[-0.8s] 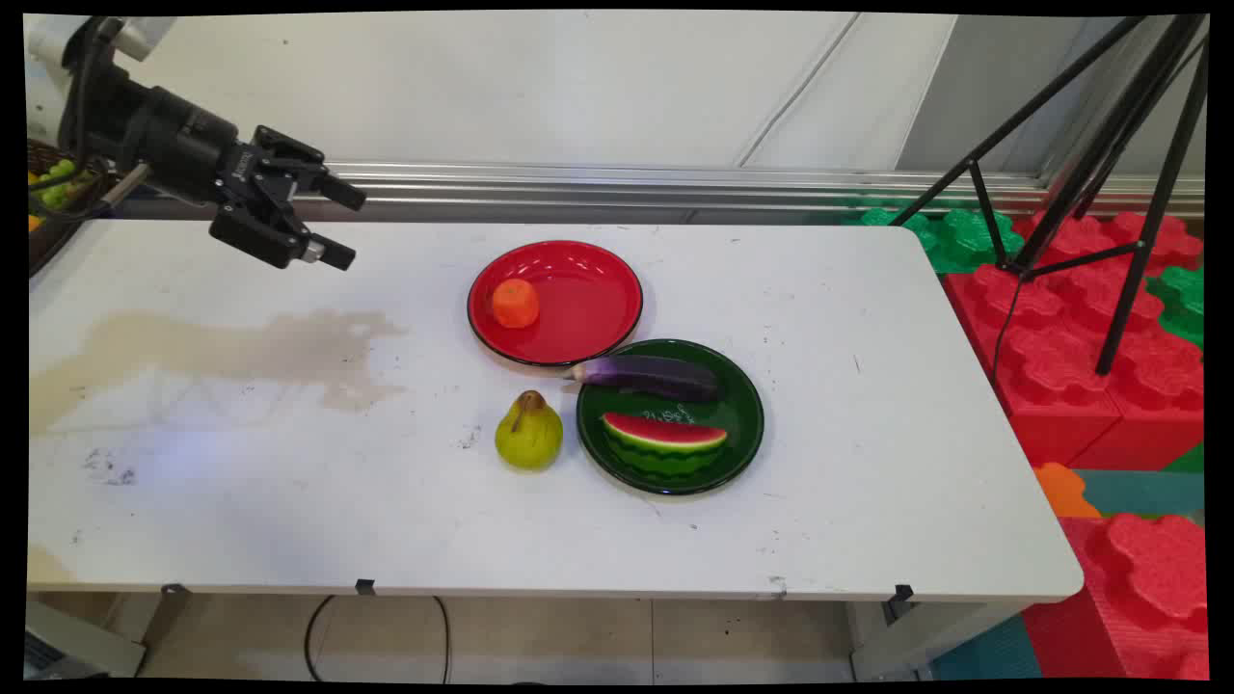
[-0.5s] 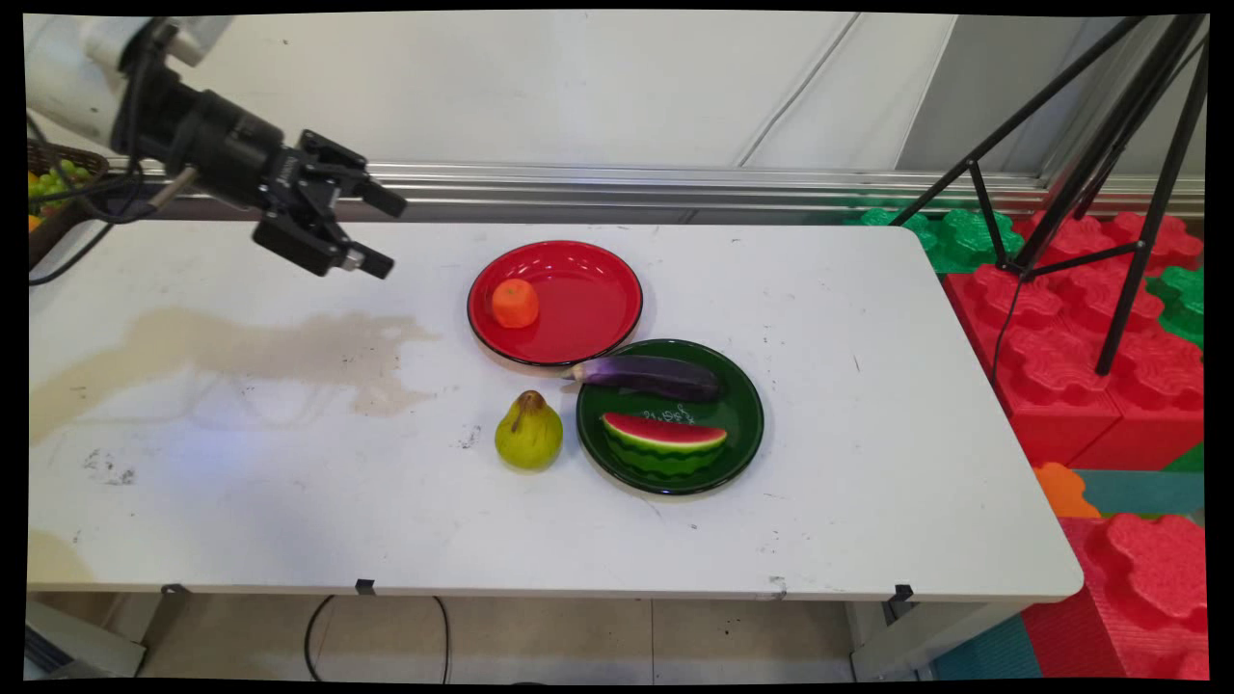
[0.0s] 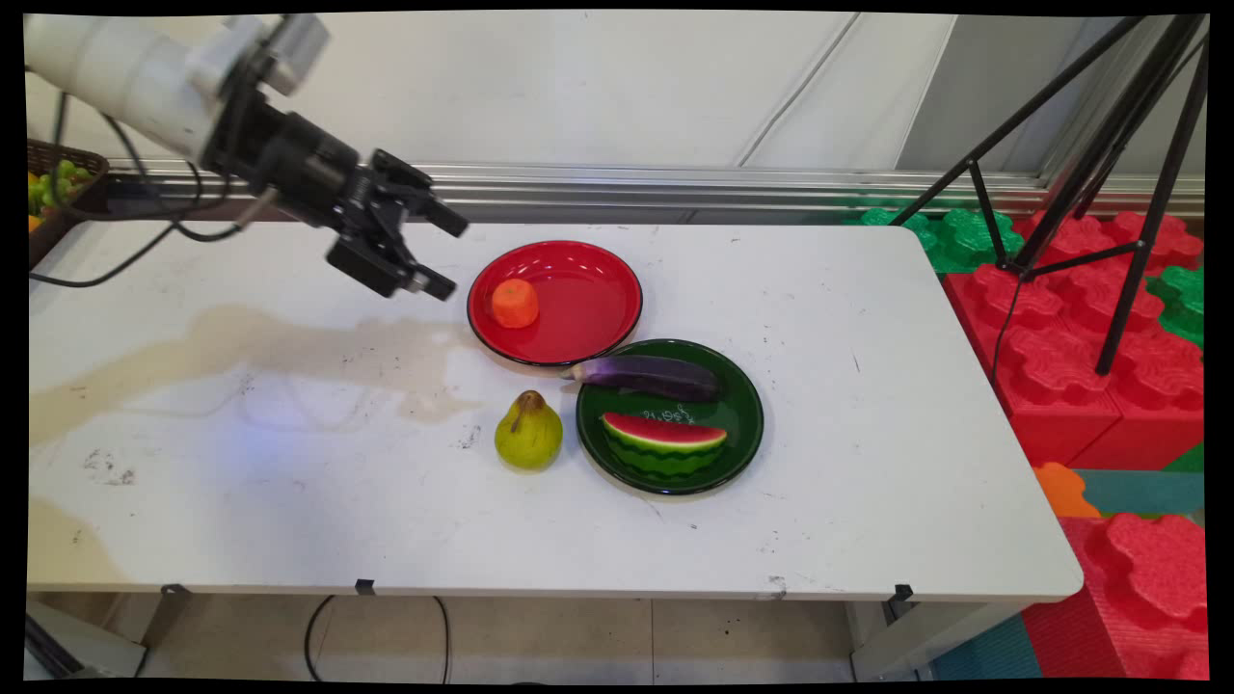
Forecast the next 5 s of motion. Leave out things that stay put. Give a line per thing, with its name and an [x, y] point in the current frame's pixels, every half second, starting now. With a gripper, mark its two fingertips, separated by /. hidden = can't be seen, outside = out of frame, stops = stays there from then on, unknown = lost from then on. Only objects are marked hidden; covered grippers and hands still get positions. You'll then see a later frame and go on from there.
purple eggplant: [648, 376] [648, 376] [648, 376] [648, 376] [648, 376] [648, 376] [648, 377] [648, 373] [626, 355] [604, 337] [574, 323]
black robot gripper: [451, 293]/[465, 227] [507, 331]/[521, 267] [553, 361]/[565, 297] [587, 380]/[601, 319] [607, 390]/[624, 334] [620, 395]/[636, 346] [627, 389]/[638, 356] [627, 385]/[639, 352] [606, 368]/[616, 335] [585, 352]/[594, 319] [556, 339]/[564, 306]

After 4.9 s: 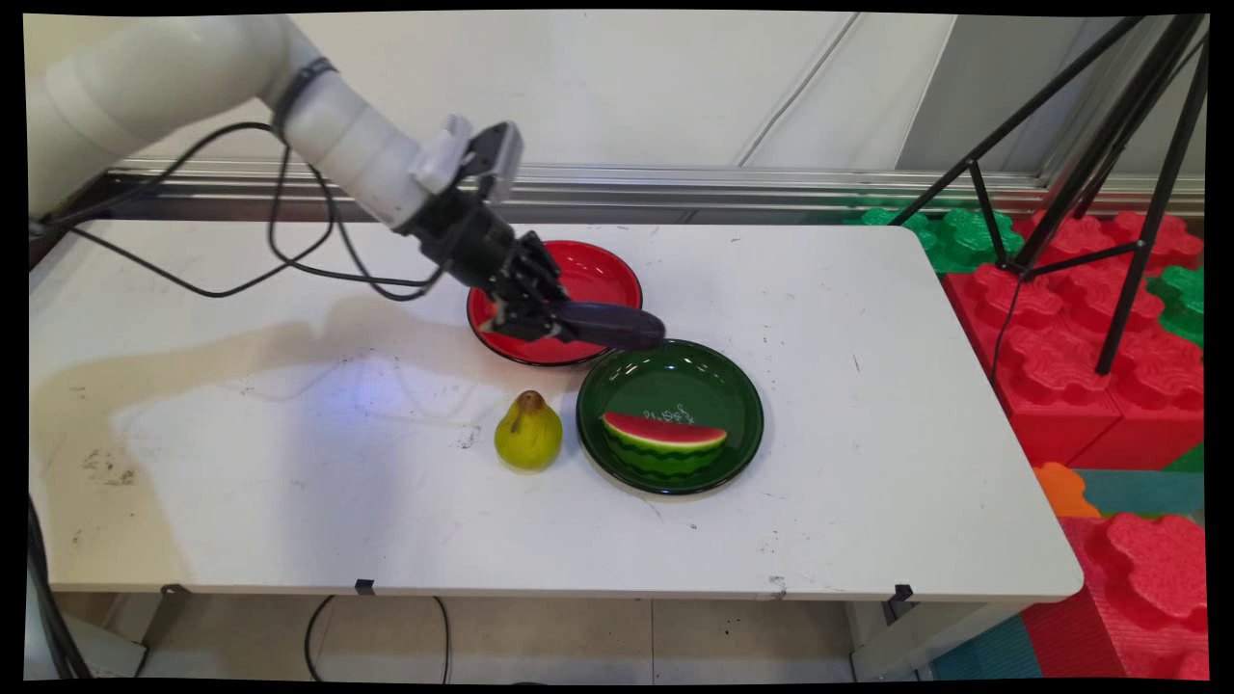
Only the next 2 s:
purple eggplant: [584, 322] [505, 333] [440, 351] [410, 380] [401, 397]
black robot gripper: [567, 337]/[575, 305] [485, 347]/[493, 314] [417, 364]/[425, 332] [385, 393]/[394, 361] [376, 411]/[386, 380]

